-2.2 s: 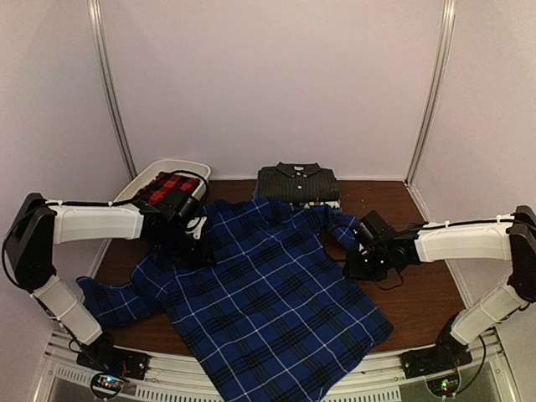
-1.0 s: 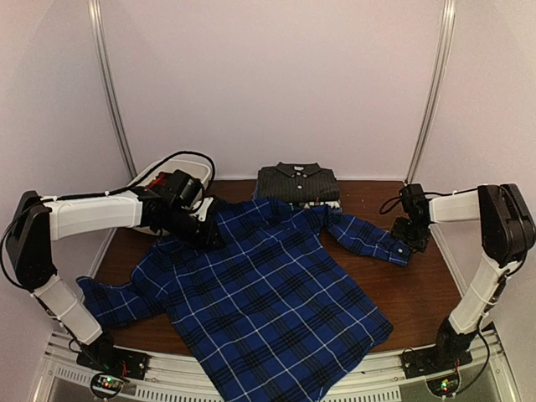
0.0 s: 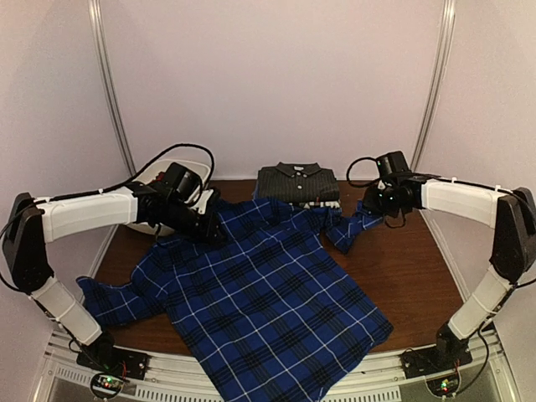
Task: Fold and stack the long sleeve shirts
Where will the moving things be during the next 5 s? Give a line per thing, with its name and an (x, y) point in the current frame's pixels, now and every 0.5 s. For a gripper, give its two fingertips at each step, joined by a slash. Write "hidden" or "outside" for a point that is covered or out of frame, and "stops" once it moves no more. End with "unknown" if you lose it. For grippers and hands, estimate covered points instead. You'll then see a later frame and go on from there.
blue plaid long sleeve shirt: (255, 291) (250, 294) (249, 296) (249, 296) (249, 296) (249, 296) (248, 295) (247, 292) stops
robot's left gripper: (221, 239)/(227, 238) (229, 226)/(239, 223) (231, 226)/(244, 221) (224, 247)/(240, 241) (229, 247)/(240, 241) (235, 241)/(238, 239) (234, 223)/(236, 222) (231, 183)/(233, 182) (205, 180)/(207, 178) (195, 186)/(197, 184) (193, 186)/(195, 185)
robot's right gripper: (369, 205)/(370, 205) (266, 200)/(267, 200) (239, 207)/(239, 207) (230, 211)/(230, 211) (228, 227)/(228, 228) (227, 227)/(228, 227) (257, 211)/(275, 216) (337, 266)/(359, 269) (362, 297)/(383, 299) (371, 312)/(389, 313) (379, 313)/(380, 313)

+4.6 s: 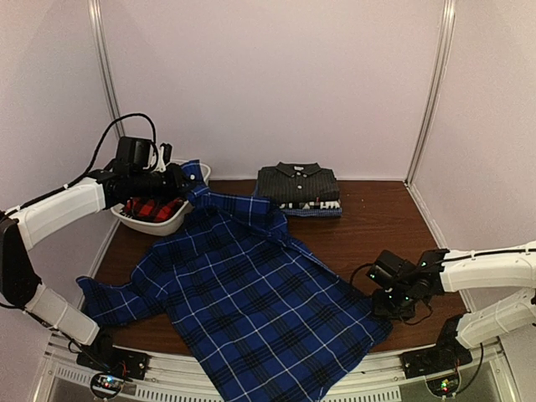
blue plaid long sleeve shirt: (245, 291) (243, 291) (237, 291) (234, 294) (233, 296) stops
robot's left gripper: (193, 186)/(195, 185) (194, 185)/(195, 184) (171, 185)/(173, 184) (149, 216)/(151, 215) (136, 226)/(138, 225) (140, 235)/(143, 234) (143, 237)/(145, 236) (144, 244)/(146, 243) (150, 263)/(151, 262) (154, 264)/(155, 263) (156, 263)/(157, 261)
robot's right gripper: (372, 314)/(388, 315) (375, 307)/(375, 307) (330, 326)/(330, 326) (322, 344)/(322, 344) (308, 352)/(309, 352) (308, 334)/(324, 327) (345, 342)/(358, 338) (330, 312)/(344, 308) (270, 241)/(281, 241) (239, 234)/(247, 234) (233, 237)/(240, 237)

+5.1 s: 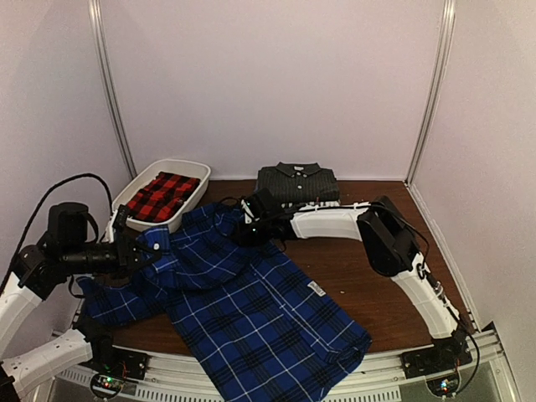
robot's left gripper: (159, 256)/(160, 255) (183, 244)/(184, 243) (257, 261)/(258, 260) (277, 279)/(287, 278) (250, 261)/(261, 260) (245, 268)/(255, 267) (234, 268)/(243, 267) (234, 262)/(243, 261) (242, 264)/(250, 263) (241, 269)/(250, 268) (237, 260)/(245, 259)
robot's right gripper: (233, 237)/(241, 237) (257, 197)/(267, 198) (298, 225)/(310, 226) (307, 255)/(324, 254) (292, 281)/(310, 278) (277, 292)/(295, 290) (286, 287)/(288, 286) (311, 295)/(311, 295) (337, 329)/(337, 329) (338, 340)/(338, 340) (330, 328)/(346, 327)

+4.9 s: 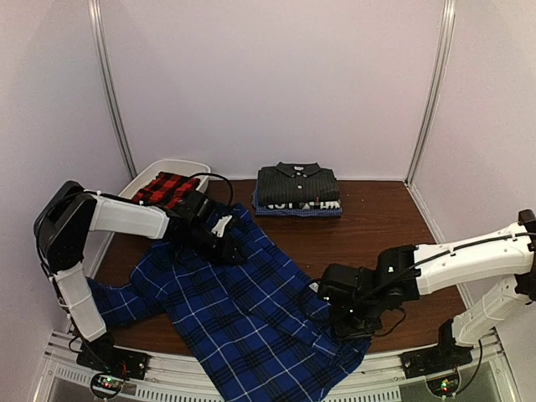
blue plaid long sleeve shirt: (234, 301) (234, 301) (234, 301) (235, 300) (236, 300) (238, 299) (239, 298) (239, 298) (241, 297) (250, 298) (254, 298)
robot's left gripper: (238, 262)/(246, 261) (233, 252)/(242, 251) (233, 243)/(241, 242) (230, 239)/(238, 238) (237, 234)/(245, 233) (200, 216)/(215, 212) (102, 250)/(120, 238) (82, 287)/(98, 270) (102, 274)/(102, 274) (160, 246)/(161, 246) (209, 258)/(229, 254)
robot's right gripper: (332, 336)/(346, 334) (307, 302)/(321, 302) (312, 323)/(324, 322) (318, 324)/(329, 324) (325, 321)/(337, 322) (308, 286)/(328, 286) (292, 274)/(315, 270) (287, 276)/(308, 271) (287, 275)/(307, 270) (288, 274)/(308, 269) (293, 272)/(314, 267)

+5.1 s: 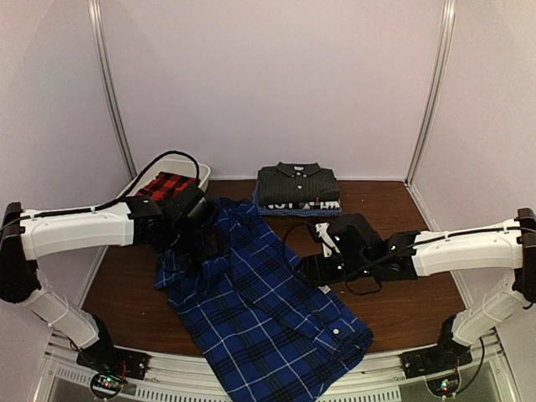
robot's left gripper: (202, 253)/(222, 248) (146, 267)/(161, 255) (147, 263)/(160, 252) (159, 252)/(167, 246) (165, 244)/(166, 244) (199, 241)/(199, 241) (279, 263)/(283, 262) (267, 250)/(281, 248) (232, 260)/(245, 257) (213, 255)/(226, 251) (207, 257)/(220, 252)
robot's right gripper: (294, 272)/(314, 267) (293, 271)/(313, 266) (289, 270)/(310, 265) (289, 272)/(309, 267) (288, 275)/(308, 269) (288, 273)/(308, 268) (297, 255)/(319, 252) (303, 271)/(327, 267) (292, 297)/(309, 294) (289, 305)/(306, 305) (285, 298)/(294, 299)

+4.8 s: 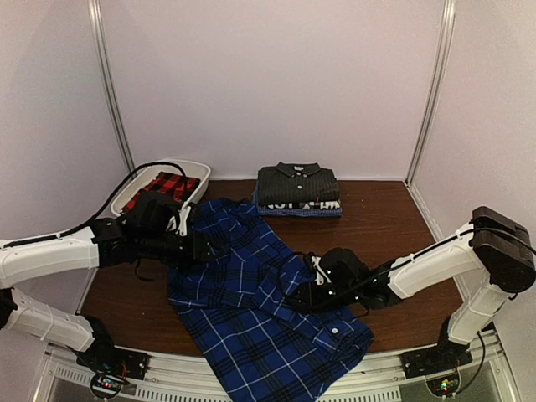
robot's left gripper: (210, 257)/(223, 252) (189, 256)/(202, 250) (183, 258)/(198, 254) (177, 258)/(191, 254) (176, 255)/(191, 252) (180, 252)/(184, 252) (155, 238)/(155, 238) (139, 237)/(152, 233) (163, 221)/(174, 216) (165, 230)/(174, 225) (156, 229)/(164, 224)
robot's right gripper: (287, 302)/(299, 303) (282, 288)/(282, 288) (289, 290)/(296, 290) (292, 303)/(303, 304) (281, 286)/(286, 286) (275, 276)/(275, 276) (269, 223)/(269, 223) (227, 215)/(227, 215) (182, 217)/(182, 217) (169, 213)/(169, 213) (170, 214)/(170, 214)

